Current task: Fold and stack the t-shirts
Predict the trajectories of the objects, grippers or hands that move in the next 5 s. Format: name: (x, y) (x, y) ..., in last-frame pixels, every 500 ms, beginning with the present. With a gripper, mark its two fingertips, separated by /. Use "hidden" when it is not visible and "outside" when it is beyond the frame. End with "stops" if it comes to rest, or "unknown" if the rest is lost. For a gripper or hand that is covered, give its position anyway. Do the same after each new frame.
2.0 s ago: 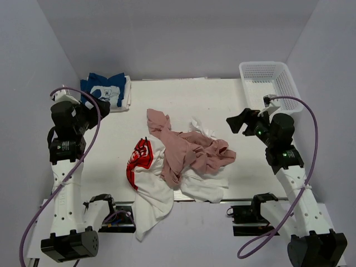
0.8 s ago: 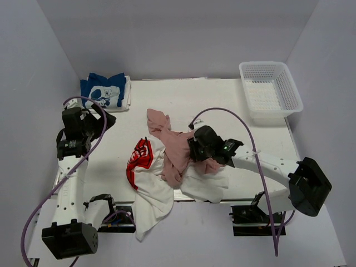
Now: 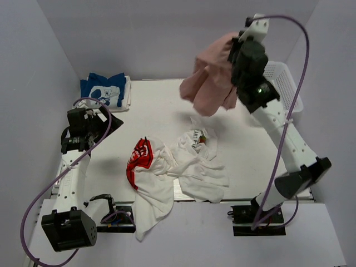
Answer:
pink t-shirt: (214, 77) (268, 63) (268, 90) stops
white t-shirt with dark lettering and colourful print: (200, 164) (200, 164) (200, 164) (200, 164) (204, 146) (227, 54) (276, 63) (276, 87) stops
white t-shirt with red print: (152, 179) (152, 179) (152, 179) (153, 179) (155, 178) (158, 177) (158, 177) (158, 177) (158, 177) (158, 177) (162, 152)
robot's left gripper: (108, 132)/(122, 121) (113, 134)/(126, 124) (117, 133)/(129, 124) (118, 136)/(130, 126) (118, 138)/(130, 127) (119, 139)/(131, 128) (121, 141)/(133, 131) (126, 138)/(137, 128) (134, 142)/(149, 136) (146, 144)/(146, 144) (151, 125)/(151, 125)
robot's right gripper: (241, 40)/(242, 41) (287, 33)/(293, 34) (240, 66)/(260, 64) (188, 142)/(202, 136) (200, 125)/(200, 125) (252, 34)/(252, 34) (293, 35)/(293, 35) (264, 74)/(281, 79) (202, 121)/(218, 121) (192, 152)/(208, 152) (197, 137)/(197, 137)

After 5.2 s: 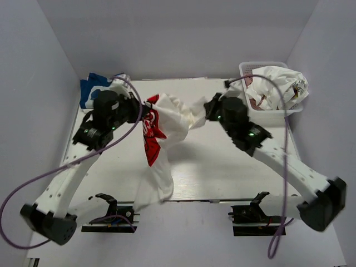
white t-shirt with red print: (164, 142) (182, 117) (170, 129) (172, 146) (172, 146) (171, 146) (170, 146) (168, 146) (172, 135) (175, 134) (170, 151)
robot's left gripper: (148, 108)/(148, 108) (111, 94)/(111, 94) (141, 80)/(147, 79) (137, 131)/(155, 127) (158, 149)/(175, 148) (158, 146)/(158, 146) (147, 136)/(147, 136) (145, 134)/(145, 134) (134, 113)/(134, 113) (91, 103)/(91, 103) (121, 68)/(121, 68)
robot's right gripper: (206, 104)/(206, 104) (284, 80)/(284, 80) (250, 86)/(250, 86) (225, 126)/(241, 129) (211, 125)/(228, 127) (195, 128)/(211, 127) (171, 127)/(186, 128) (177, 130)/(178, 130) (199, 102)/(199, 102) (243, 108)/(243, 108) (228, 91)/(228, 91)

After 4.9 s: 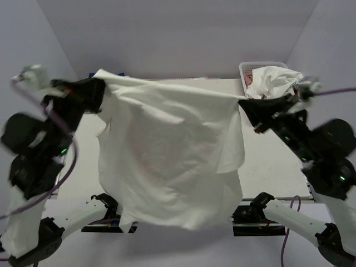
white t-shirt with red print: (170, 151) (170, 149) (170, 149) (170, 149) (172, 147) (172, 147) (173, 146) (177, 137) (181, 128) stops
robot's left gripper: (107, 73)/(107, 73) (132, 107)/(148, 103) (128, 116)/(146, 111) (131, 142)/(148, 138) (130, 145)/(147, 140) (133, 142)/(150, 138) (145, 107)/(162, 103) (152, 101)/(168, 99) (158, 96)/(174, 93) (132, 159)/(148, 151) (134, 195)/(143, 188)
robot's right gripper: (238, 96)/(238, 96) (214, 110)/(231, 111) (216, 127)/(234, 128) (224, 139)/(224, 139) (240, 109)/(253, 112) (214, 117)/(230, 117) (210, 135)/(226, 136) (210, 118)/(225, 119) (210, 101)/(226, 100) (213, 128)/(230, 128) (217, 139)/(233, 142)

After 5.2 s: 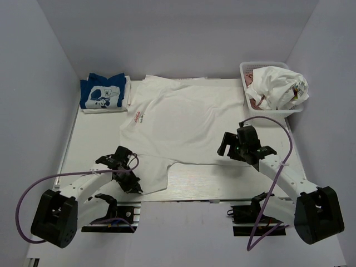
white t-shirt with red print: (181, 128) (179, 132) (178, 135) (179, 134) (182, 131) (183, 124) (184, 119) stops
robot's left gripper: (141, 192)/(141, 191) (141, 198)/(141, 198) (142, 204)/(142, 204) (146, 188)/(146, 188) (149, 164)/(149, 164) (151, 130)/(151, 130) (143, 116)/(146, 115) (136, 116)/(152, 109) (152, 131)/(166, 124) (157, 109)/(171, 103) (150, 108)/(165, 104)
robot's right gripper: (219, 150)/(234, 154) (232, 158)/(249, 166) (237, 166)/(253, 175) (241, 167)/(245, 170) (242, 164)/(242, 164) (239, 143)/(239, 143) (241, 130)/(241, 130) (227, 125)/(243, 131) (215, 138)/(231, 141) (217, 140)/(233, 143) (220, 138)/(236, 141)

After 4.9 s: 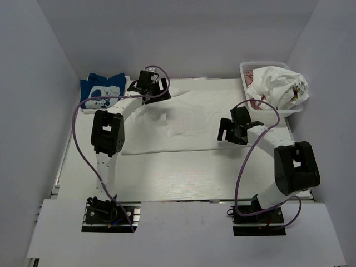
white t-shirt with red print: (184, 117) (184, 117) (182, 132) (179, 145) stops
robot's left gripper: (156, 100)/(171, 96) (134, 132)/(150, 126) (126, 162)/(140, 151) (126, 172)/(139, 158) (153, 145)/(168, 136) (160, 122)/(175, 115) (142, 90)/(158, 84) (129, 98)/(143, 92) (136, 96)/(145, 93) (140, 99)/(140, 99) (139, 84)/(139, 84)
robot's right gripper: (220, 139)/(236, 142) (221, 139)/(237, 141) (221, 148)/(237, 151) (220, 162)/(237, 164) (219, 148)/(235, 153) (219, 138)/(235, 144) (220, 124)/(236, 129) (219, 131)/(236, 135) (218, 135)/(234, 138) (220, 115)/(235, 121) (225, 105)/(240, 111)

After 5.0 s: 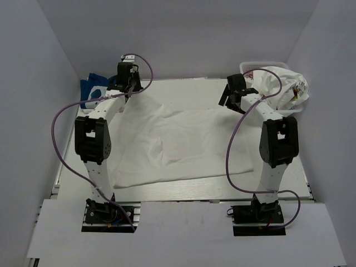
white t-shirt with red print: (178, 143) (178, 144) (178, 144) (178, 145) (179, 149) (181, 153) stops
robot's left gripper: (139, 84)/(139, 84) (141, 95)/(141, 95) (142, 97)/(142, 97) (142, 104)/(142, 104) (138, 119)/(138, 119) (126, 133)/(126, 133) (126, 148)/(126, 148) (126, 155)/(137, 148) (132, 162)/(140, 156) (132, 162)/(140, 157) (125, 163)/(140, 152)
robot's right gripper: (225, 105)/(240, 111) (225, 103)/(239, 109) (225, 105)/(235, 109) (232, 107)/(232, 107) (234, 113)/(234, 113) (238, 119)/(238, 119) (241, 130)/(243, 131) (239, 137)/(255, 145) (231, 136)/(247, 143) (174, 126)/(184, 122) (152, 150)/(160, 143)

